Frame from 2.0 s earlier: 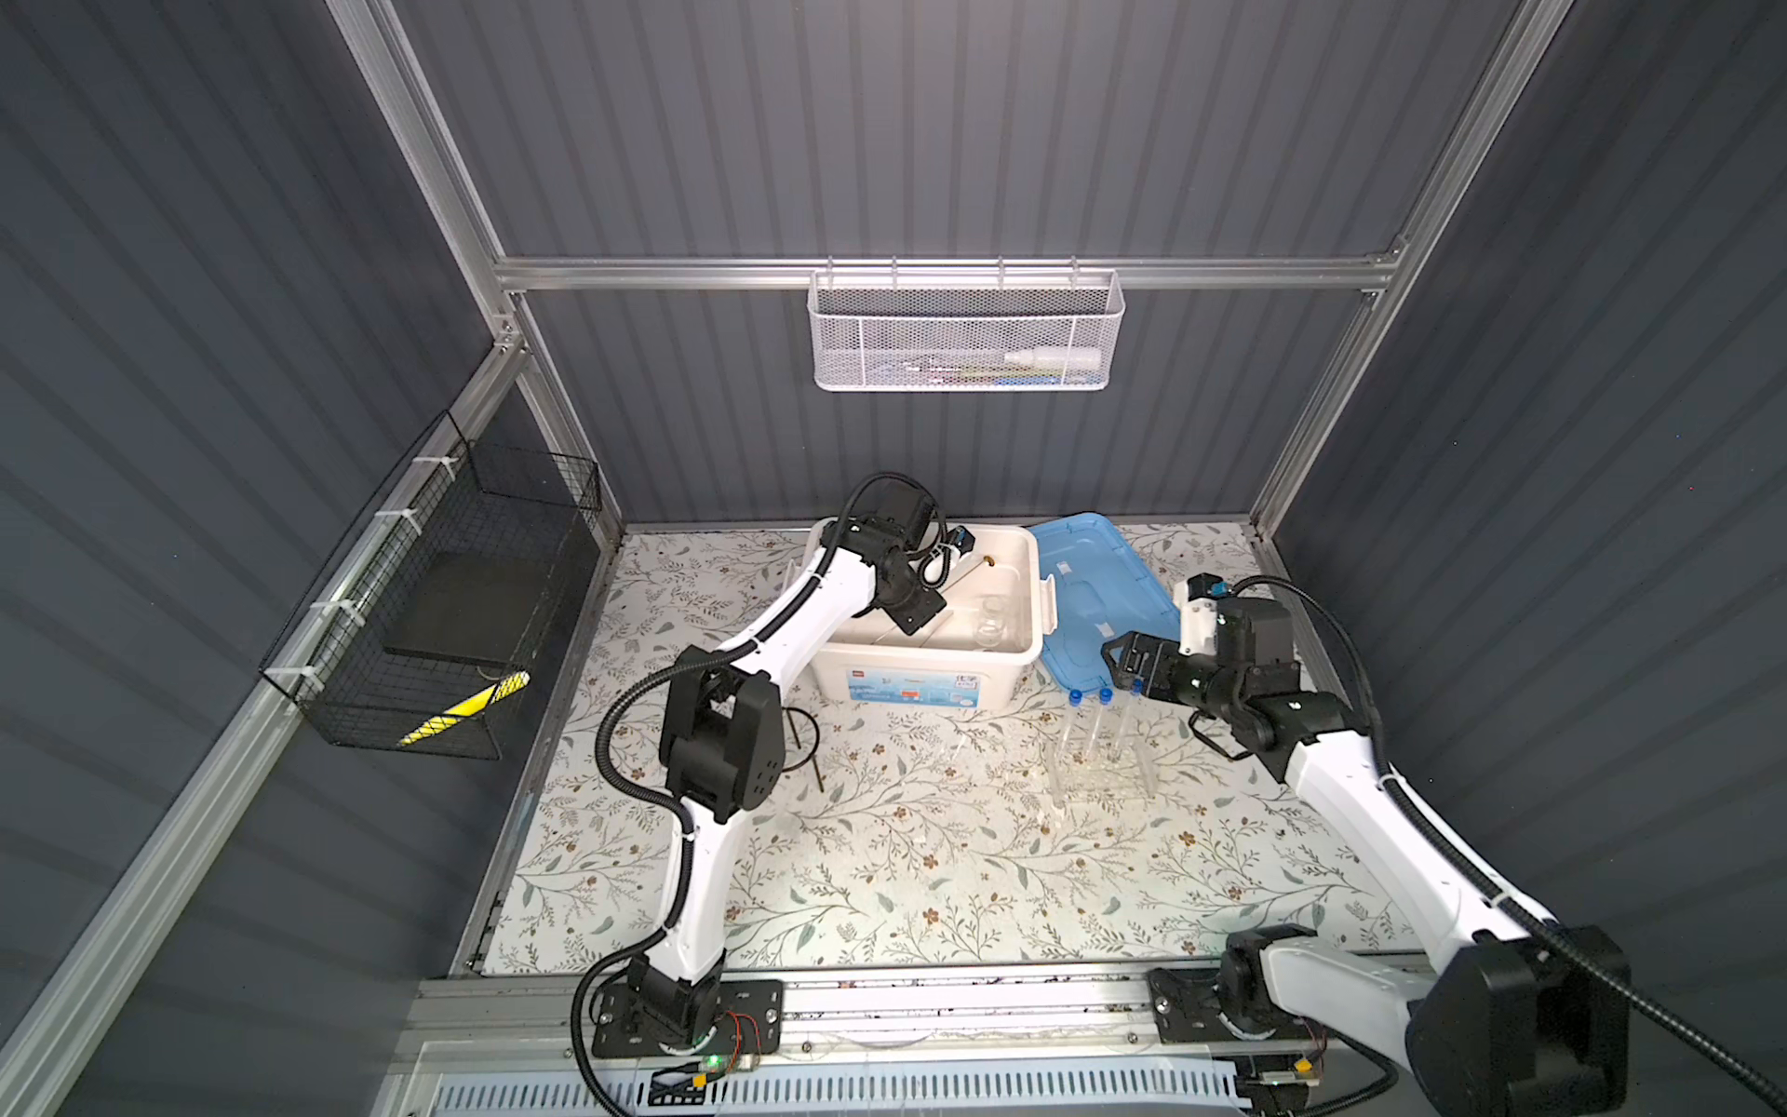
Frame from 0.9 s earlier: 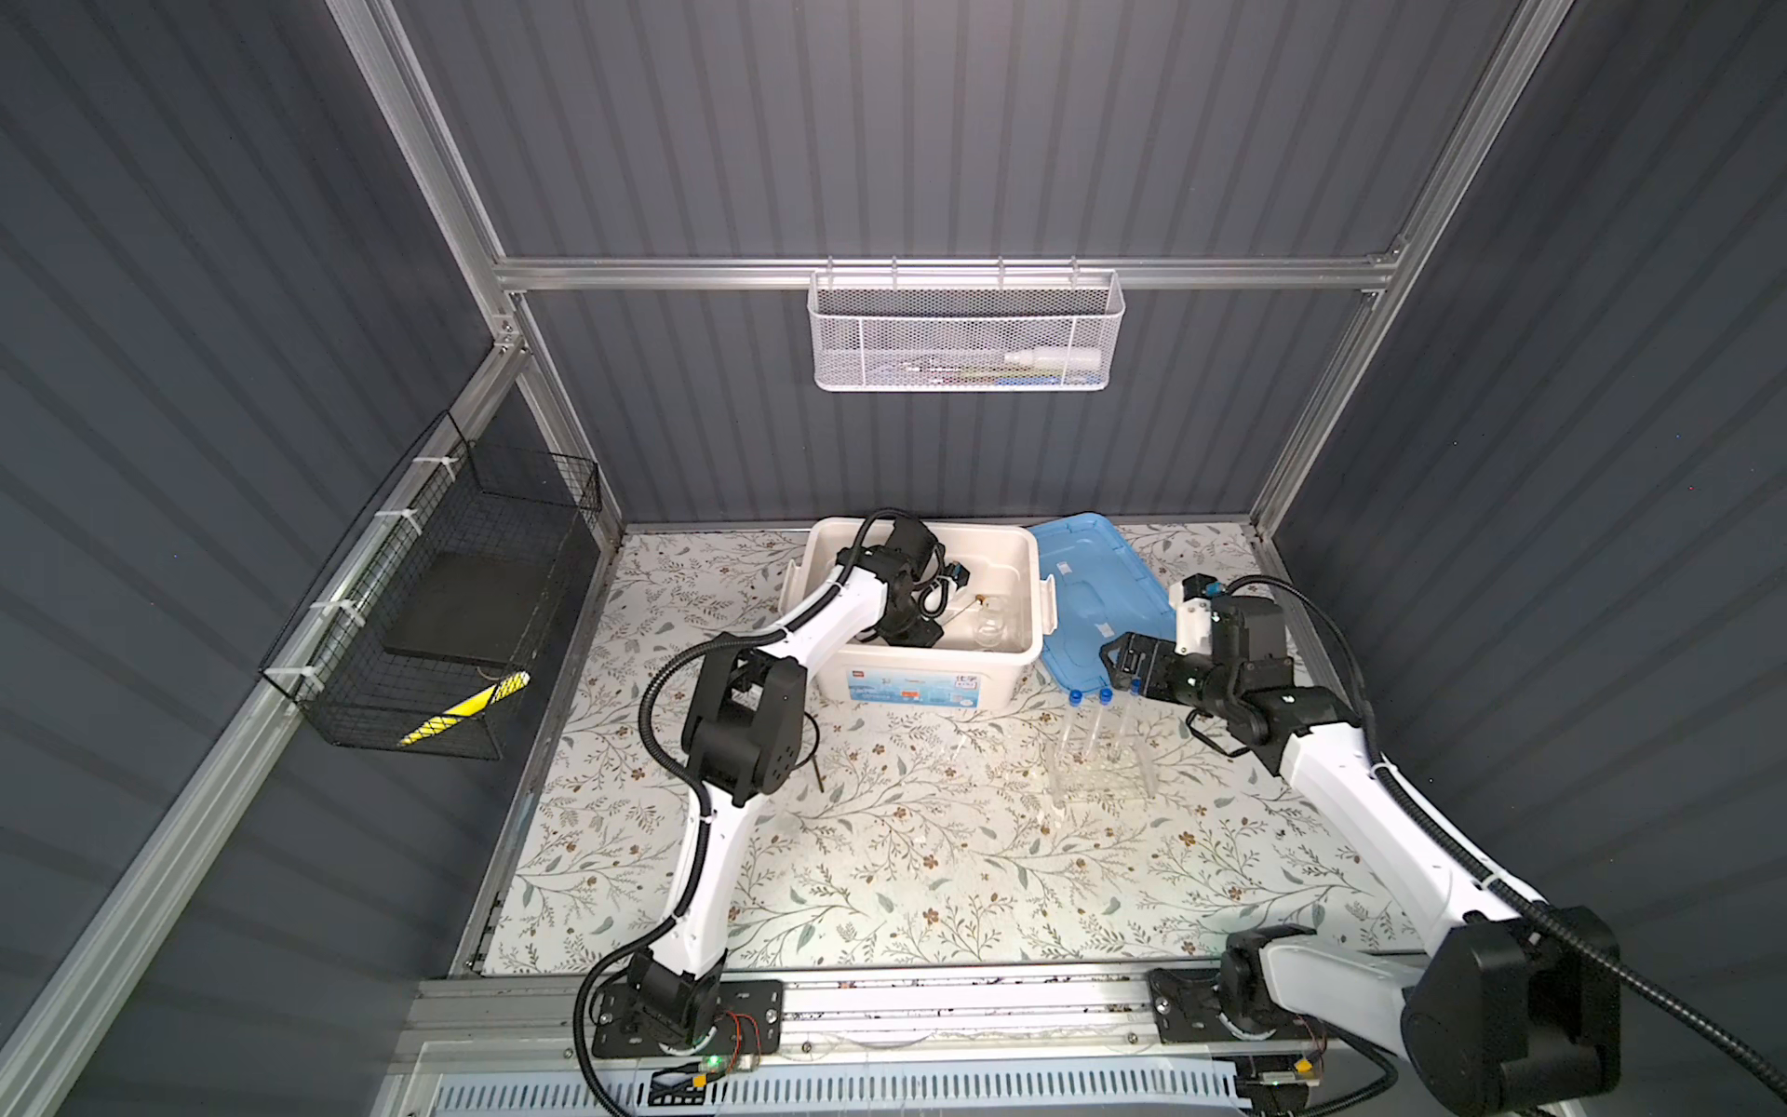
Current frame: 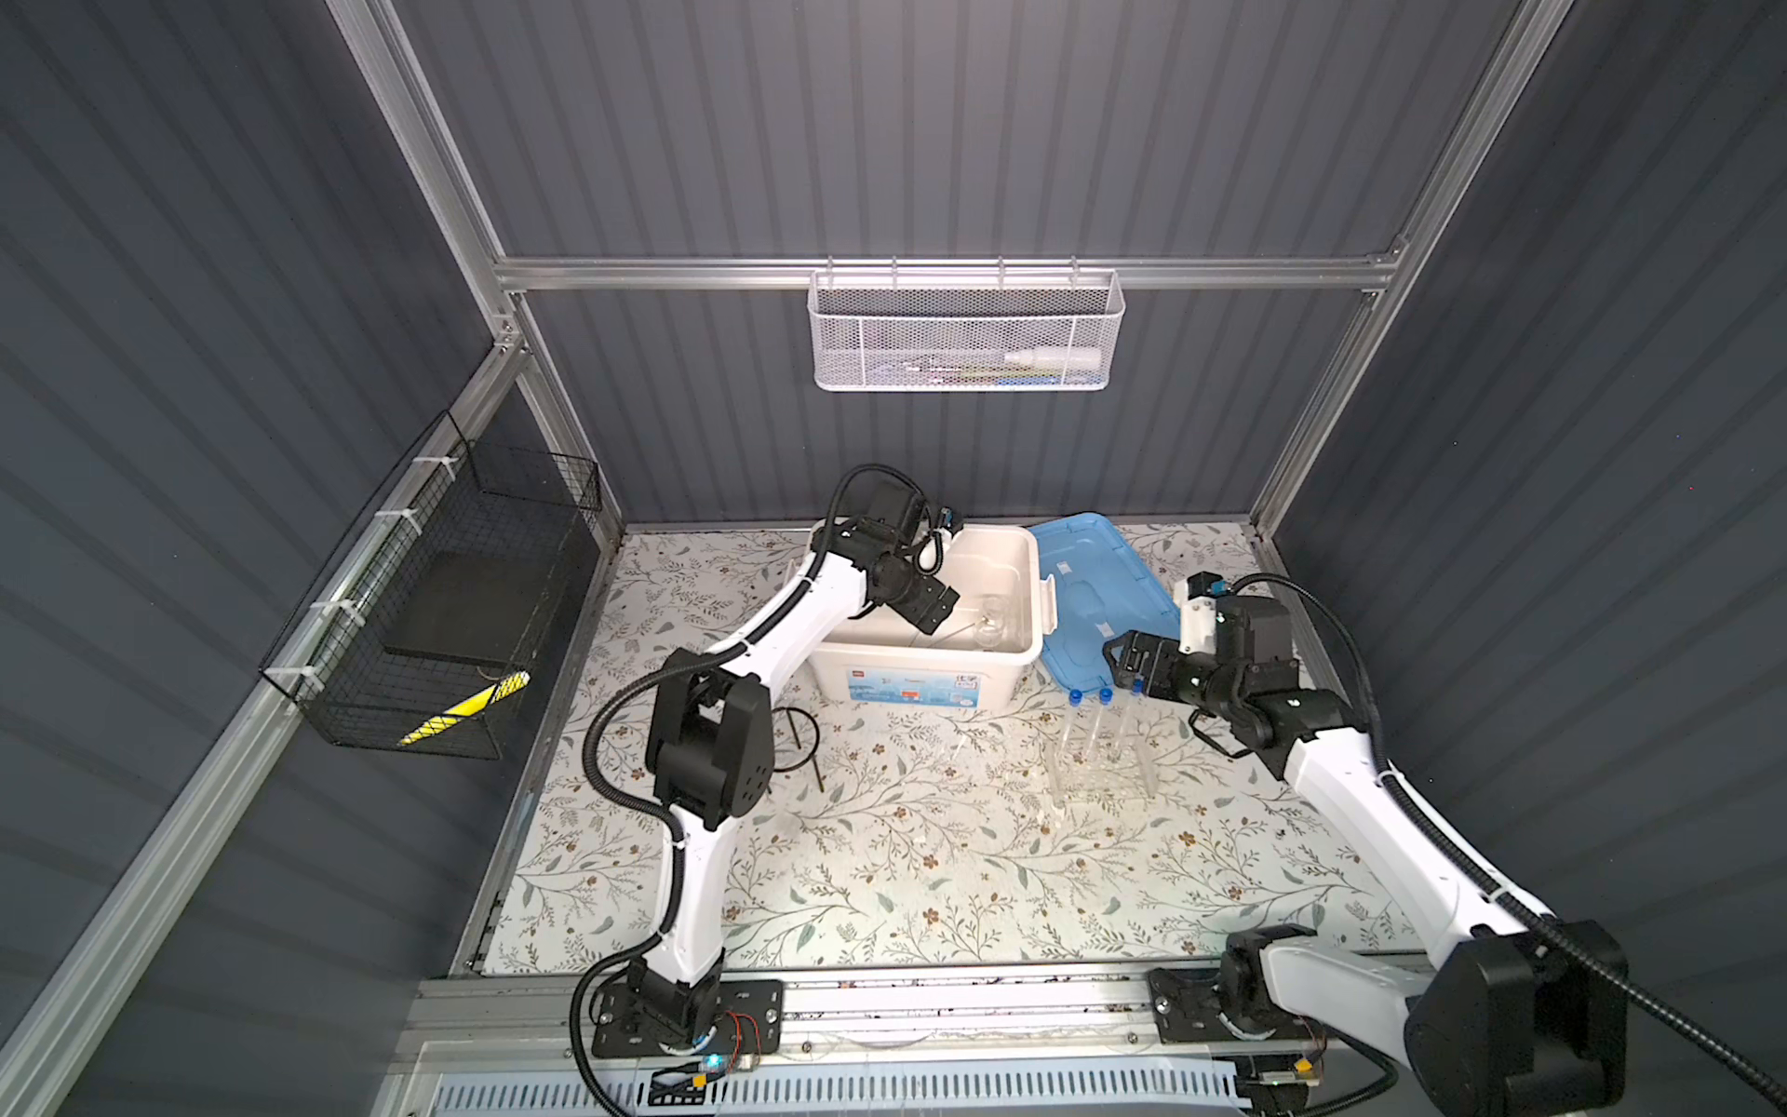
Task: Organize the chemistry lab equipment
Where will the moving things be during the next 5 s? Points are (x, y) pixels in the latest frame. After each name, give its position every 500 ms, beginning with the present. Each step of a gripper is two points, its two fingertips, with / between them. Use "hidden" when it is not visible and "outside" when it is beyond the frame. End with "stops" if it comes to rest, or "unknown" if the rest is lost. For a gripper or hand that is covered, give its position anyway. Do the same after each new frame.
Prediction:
left gripper: (958, 595)/(941, 623) (908, 577)/(893, 623) (849, 648)/(844, 685) (830, 711)/(832, 739) (838, 720)/(841, 750) (843, 723)/(846, 751) (838, 718)/(841, 746) (838, 715)/(840, 742) stops

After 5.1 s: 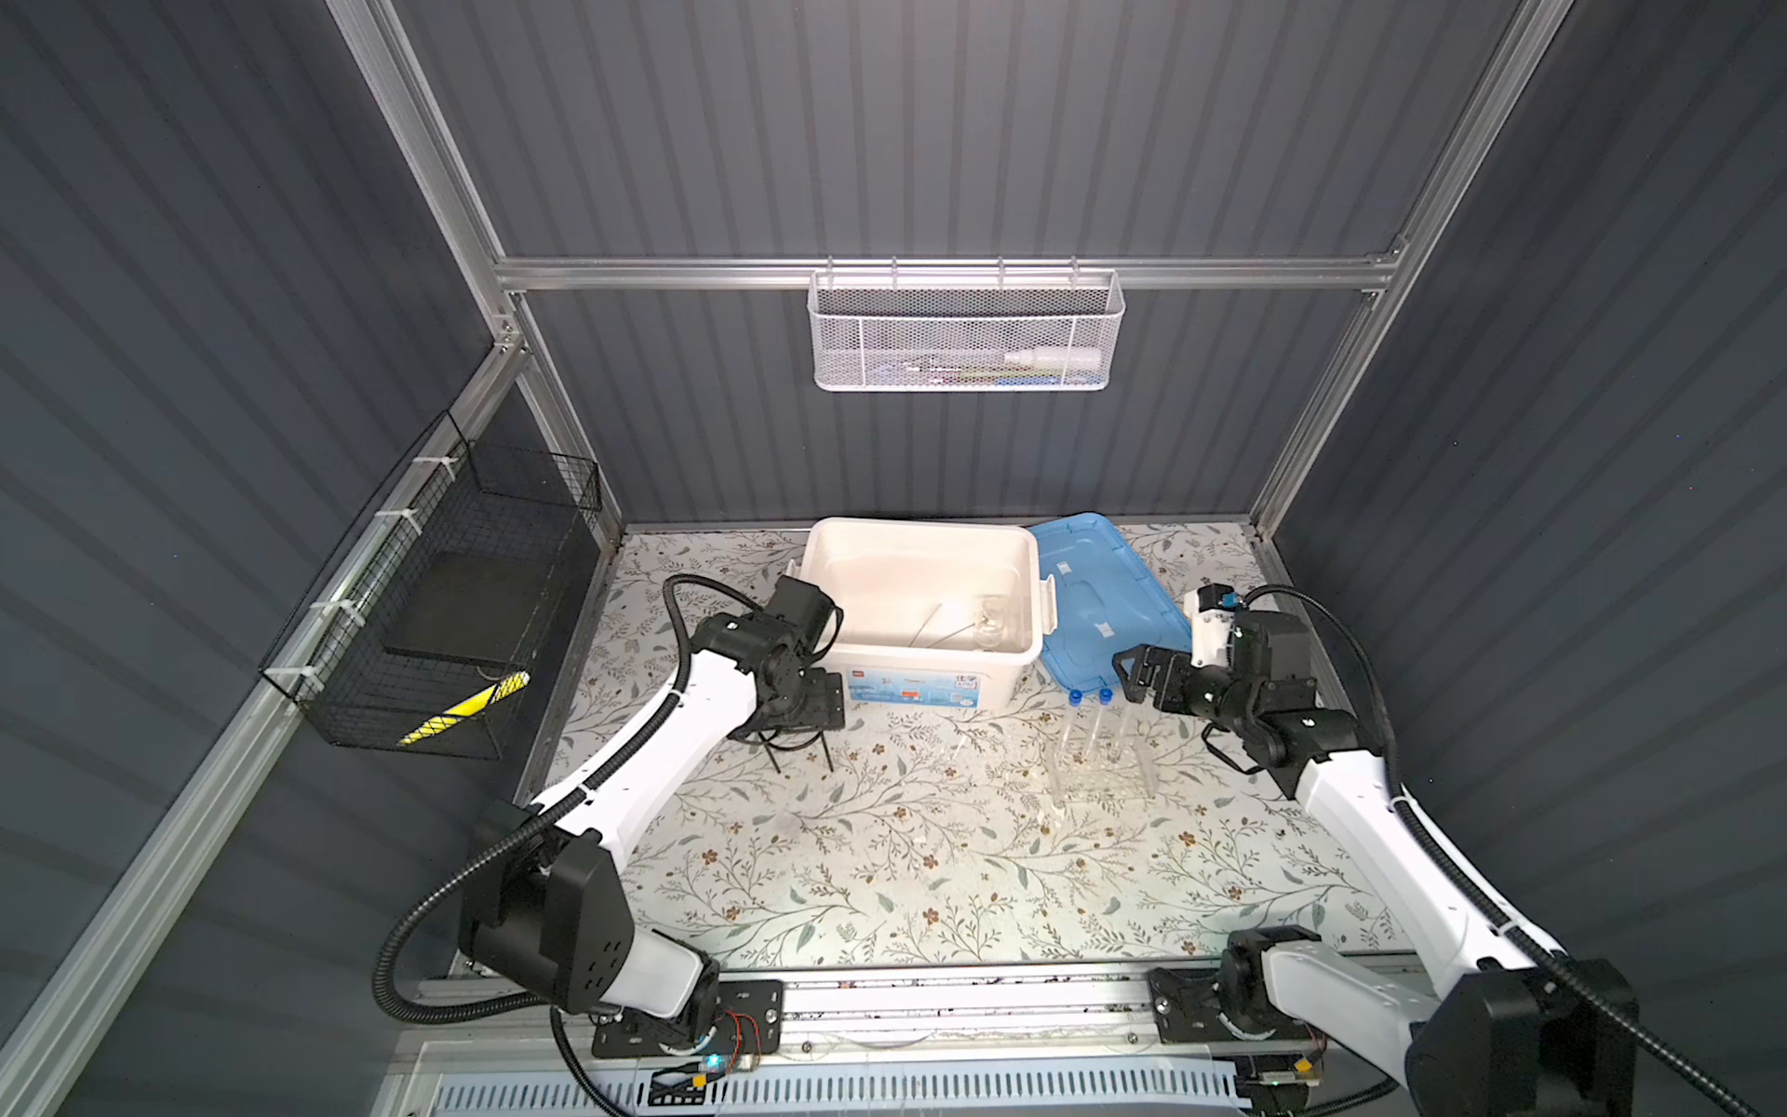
black wire tripod stand: (790, 729) (779, 710) (772, 648) (811, 583) (843, 578) (850, 587) (856, 596) stops
left gripper: (840, 698)/(843, 726) (831, 680)/(834, 707) (827, 615)/(828, 646) (867, 556)/(865, 584) (899, 556)/(893, 581) (901, 567)/(893, 592) (904, 579)/(896, 602) stops

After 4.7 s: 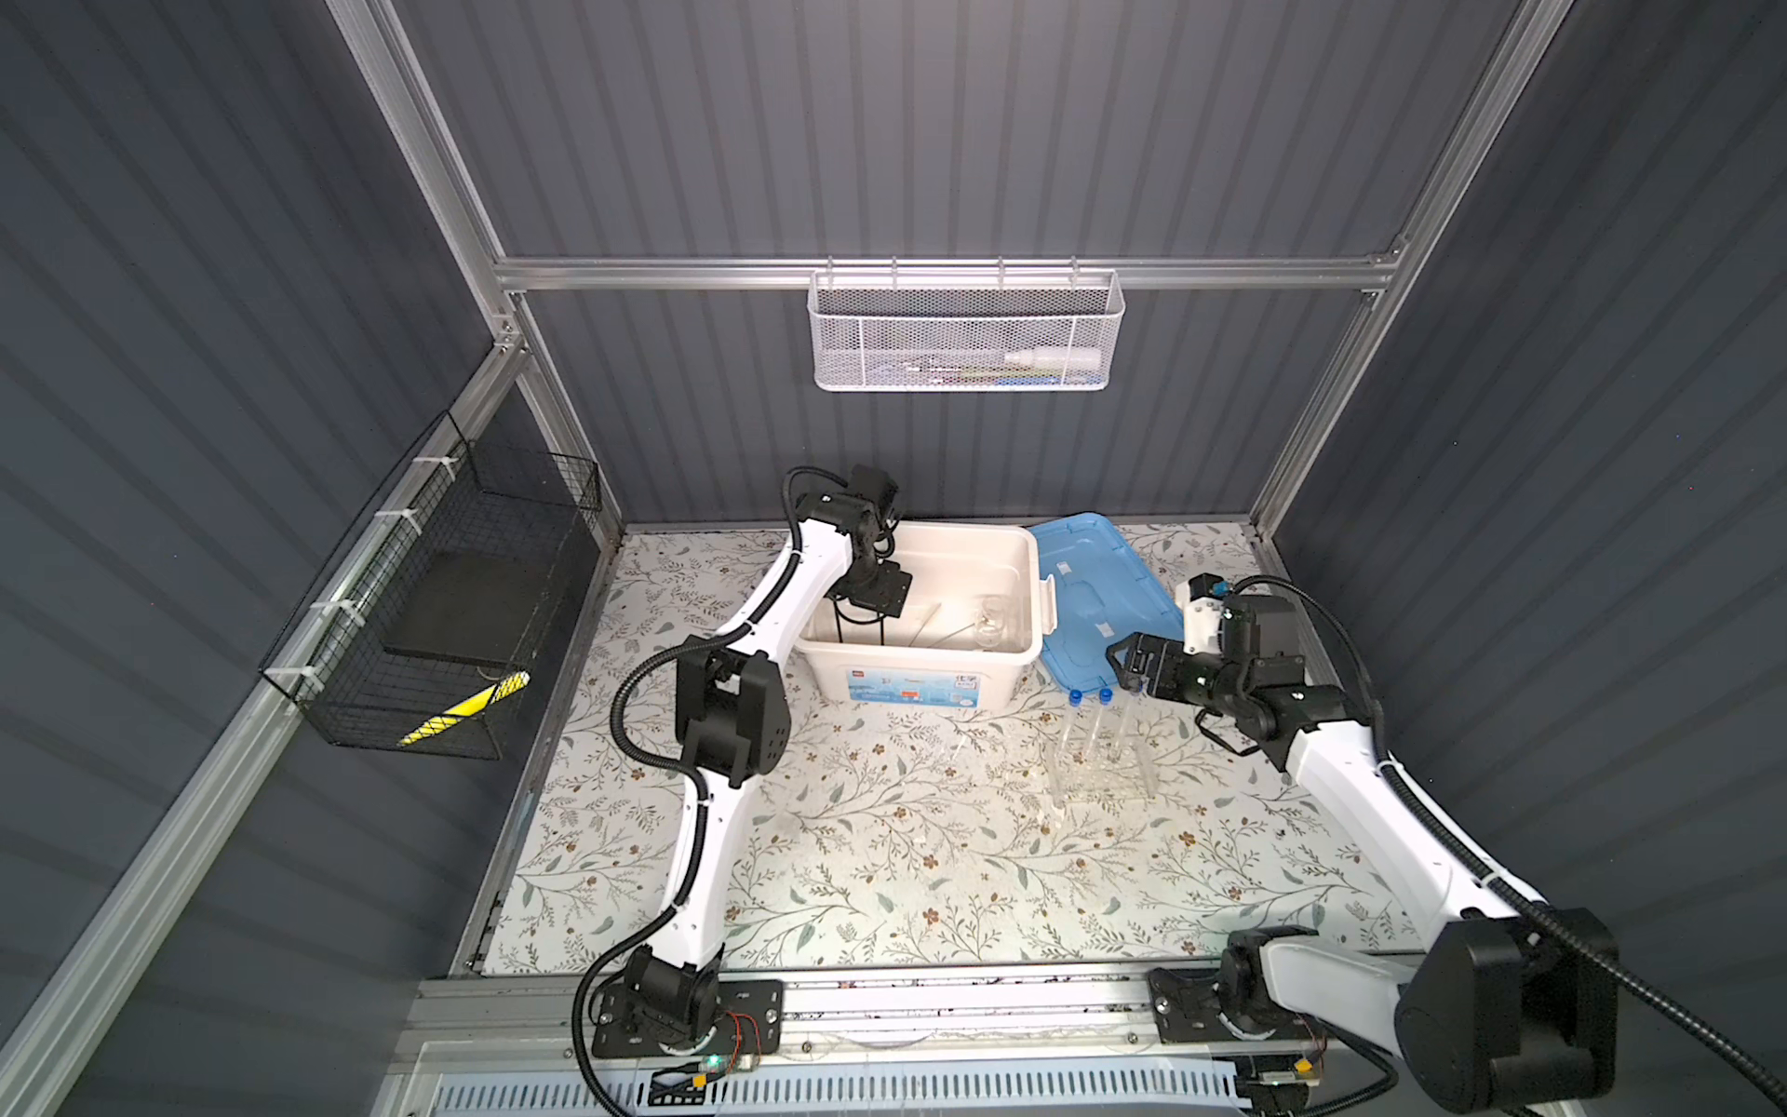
blue plastic lid: (1106, 600) (1106, 600) (1106, 600) (1106, 600) (1106, 600) (1106, 600) (1106, 600) (1115, 609) (1125, 624) stops
left gripper: (910, 581)/(899, 614) (911, 567)/(901, 608) (902, 534)/(894, 582) (887, 539)/(883, 590) (872, 553)/(872, 607) (862, 569)/(860, 625) (858, 575)/(855, 633) (857, 575)/(854, 634) (857, 585)/(856, 642) stops
right gripper: (1106, 648)/(1117, 681) (1114, 634)/(1124, 667) (1145, 619)/(1148, 648) (1179, 603)/(1174, 627) (1185, 603)/(1179, 625) (1189, 615)/(1183, 637) (1194, 622)/(1191, 642) (1206, 636)/(1203, 656) (1221, 664)/(1217, 683) (1231, 650)/(1223, 674) (1230, 614)/(1219, 641)

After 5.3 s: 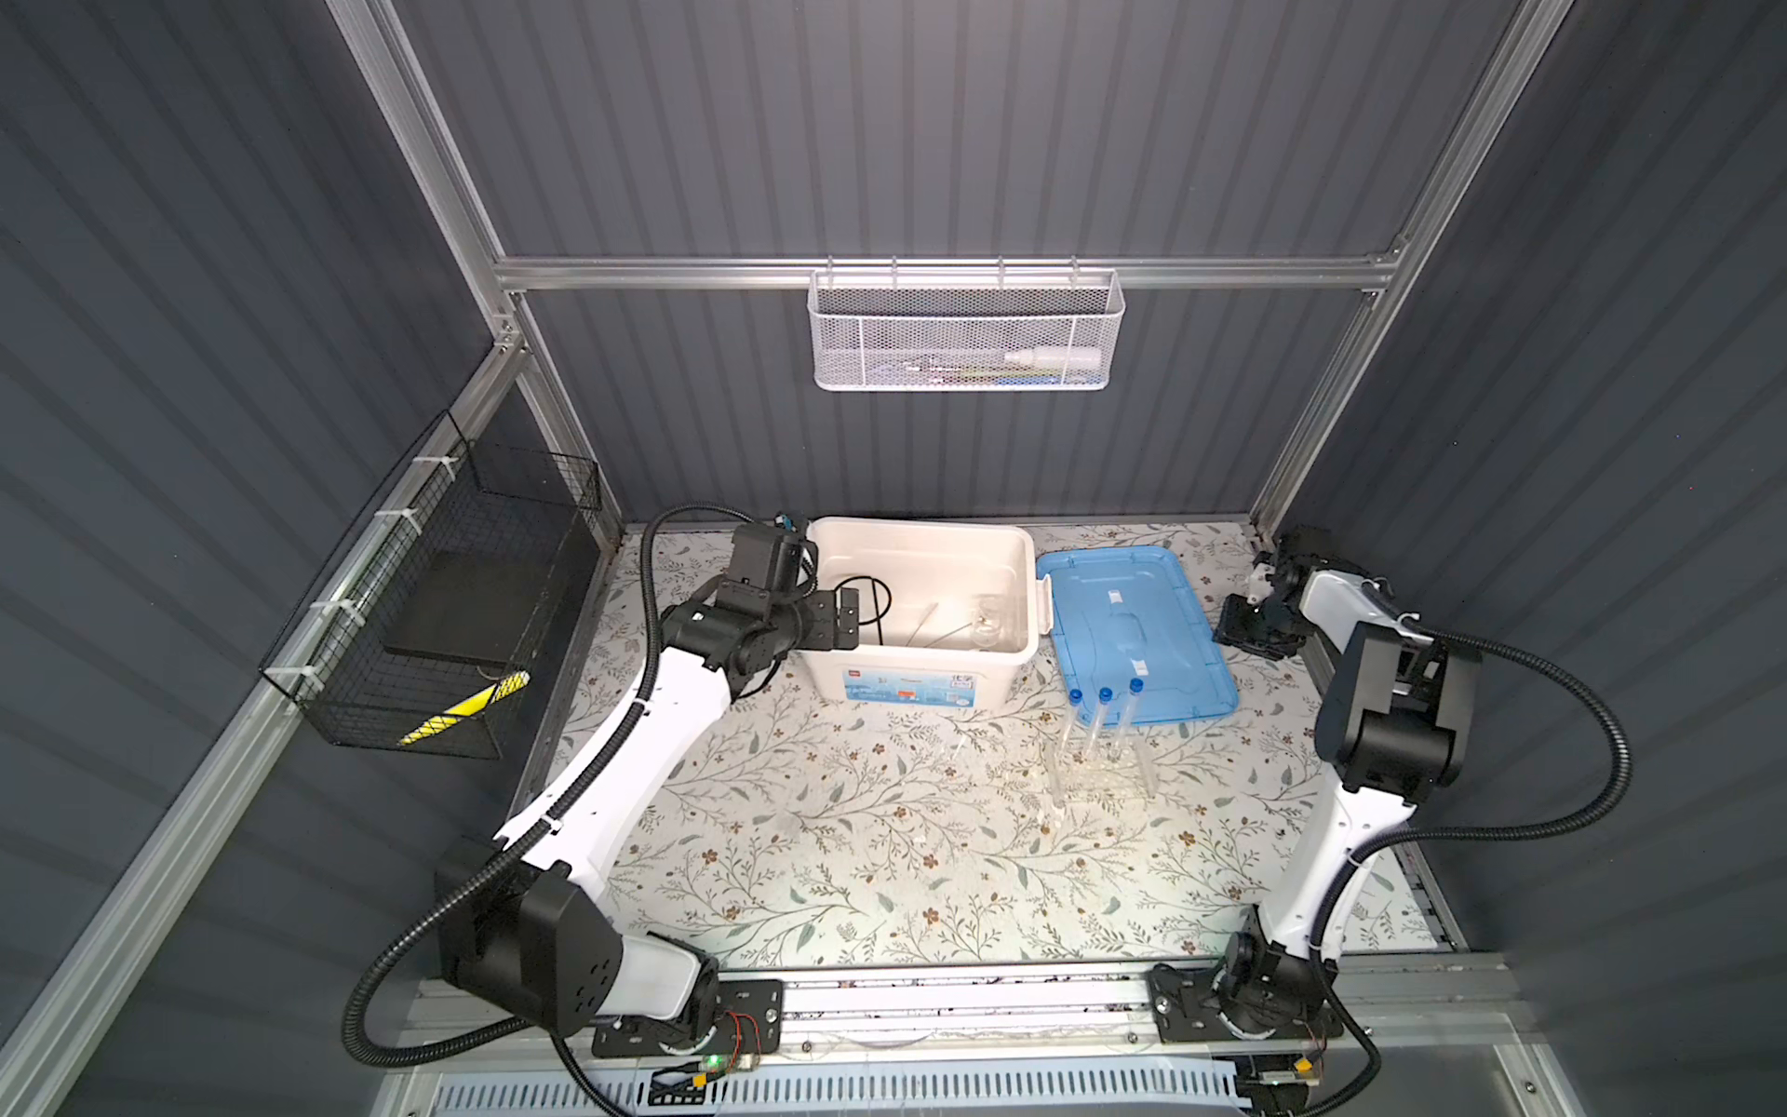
blue plastic lid: (1134, 631) (1134, 631) (1138, 622) (1175, 591) (1191, 572) (1190, 552) (1165, 534) (1107, 537) (1088, 537) stops
left gripper: (857, 592)/(857, 648) (857, 592)/(857, 648) (857, 592)/(857, 648) (877, 579)/(875, 626) (954, 555)/(946, 593) (1014, 557)/(1010, 575) (1047, 547)/(1044, 561) (1055, 549)/(1052, 561) (1047, 552)/(1046, 561) (1040, 543)/(1040, 552) (1032, 549)/(1032, 557)
right gripper: (1223, 614)/(1212, 639) (1198, 612)/(1198, 634) (1209, 614)/(1209, 634) (1250, 597)/(1245, 612) (1273, 588)/(1267, 602) (1283, 575)/(1277, 589) (1264, 564)/(1261, 575) (1204, 561)/(1201, 572) (1178, 568)/(1178, 577) (1165, 568)/(1165, 576) (1156, 561)/(1156, 569)

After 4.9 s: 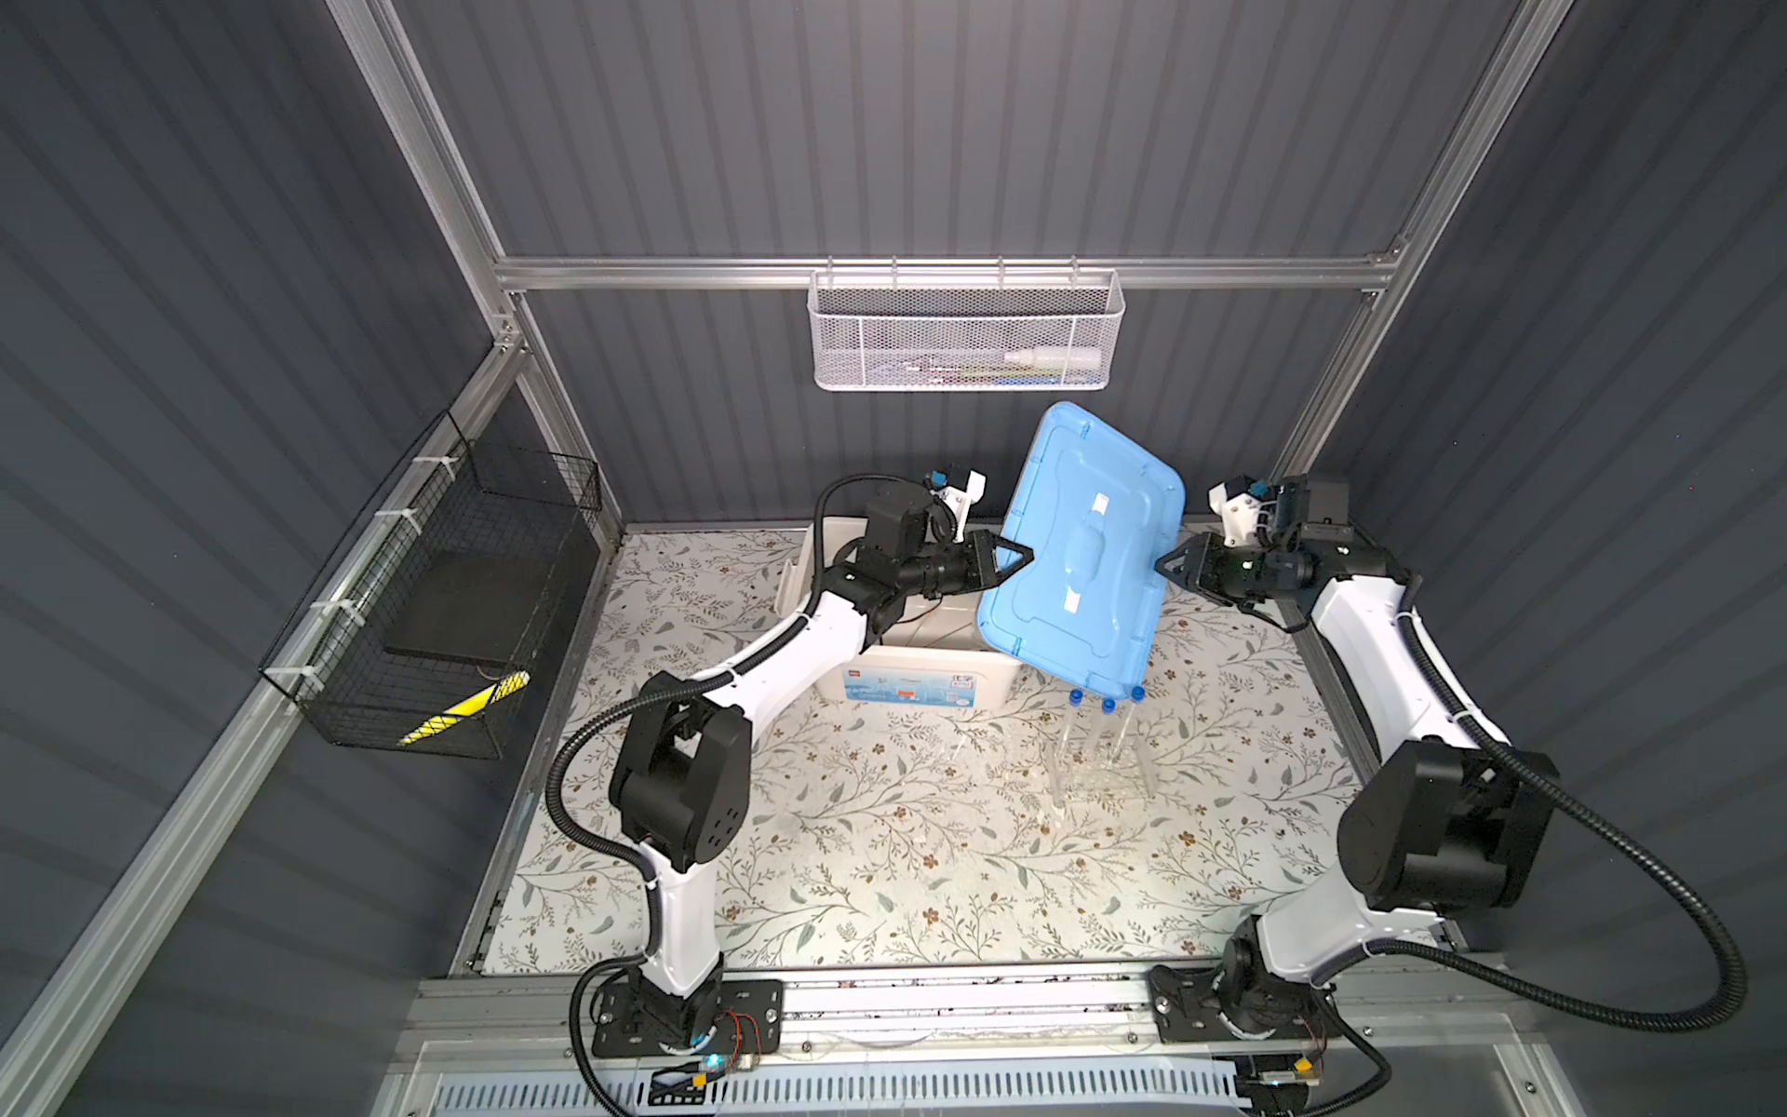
blue plastic lid: (1083, 550) (1080, 539) (1078, 530) (1079, 526) (1080, 523) (1077, 526) (1069, 505) (1058, 466) (970, 468) (901, 476) (908, 512)
left gripper: (1033, 550)/(1033, 558) (1025, 542)/(1025, 551) (1019, 536)/(1019, 544) (1016, 535)/(1016, 543) (1014, 534)/(1014, 542) (1014, 541)/(1014, 549) (994, 528)/(993, 540) (961, 500)/(958, 519) (866, 473)/(877, 510) (772, 456)/(795, 504) (710, 477)/(730, 519)
right gripper: (1156, 561)/(1156, 570) (1157, 560)/(1157, 568) (1157, 558)/(1157, 566) (1150, 553)/(1150, 561) (1143, 548)/(1143, 557) (1135, 545)/(1135, 554) (1125, 526)/(1125, 535) (1114, 494)/(1114, 505) (1022, 508)/(1018, 521) (949, 522)/(941, 536) (946, 536)/(941, 552)

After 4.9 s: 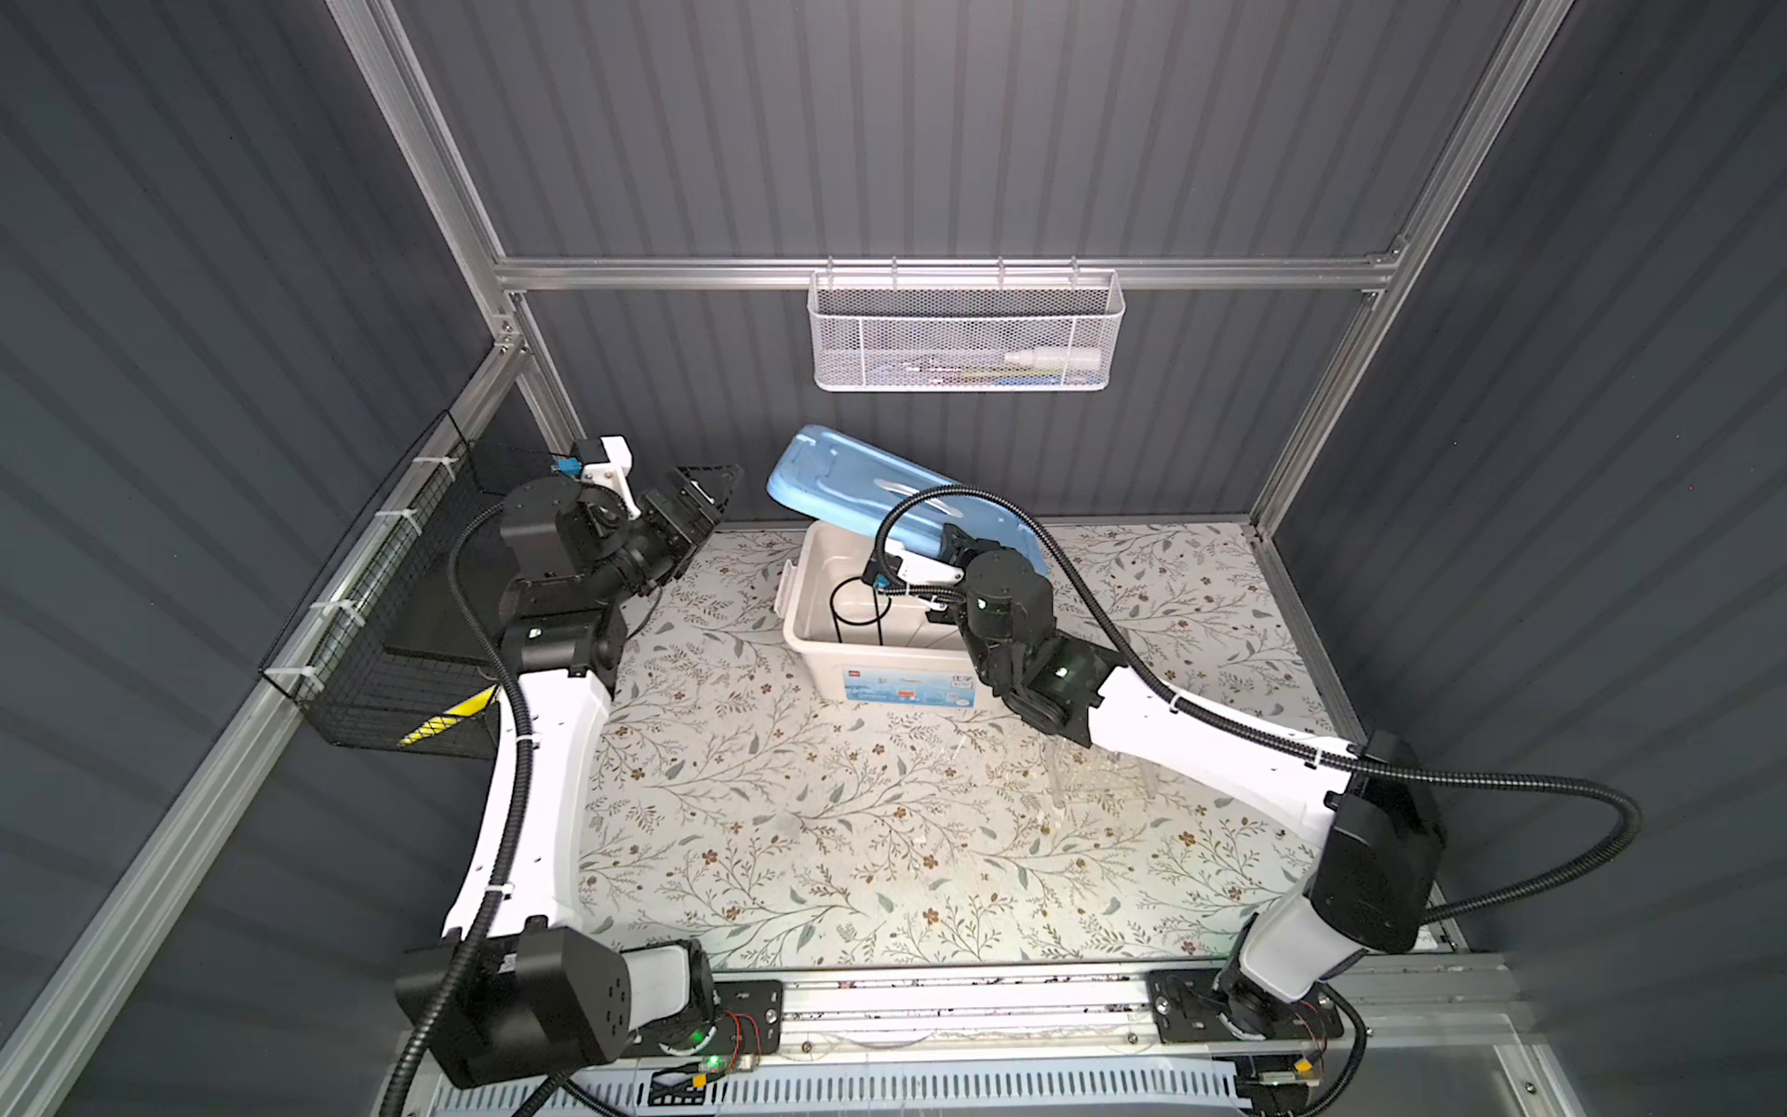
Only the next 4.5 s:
blue plastic lid: (907, 505) (911, 536) (914, 563) (916, 572) (916, 576) stops
left gripper: (701, 469)/(726, 511) (746, 509)/(745, 553) (785, 545)/(763, 587) (797, 560)/(777, 592) (799, 577)/(785, 598) (800, 584)/(785, 603) stops
right gripper: (947, 531)/(941, 547) (944, 555)/(939, 572) (941, 577)/(938, 593) (939, 584)/(936, 600) (935, 593)/(932, 610) (935, 609)/(931, 628) (936, 626)/(930, 649) (937, 644)/(932, 680) (936, 651)/(933, 689) (934, 642)/(929, 672)

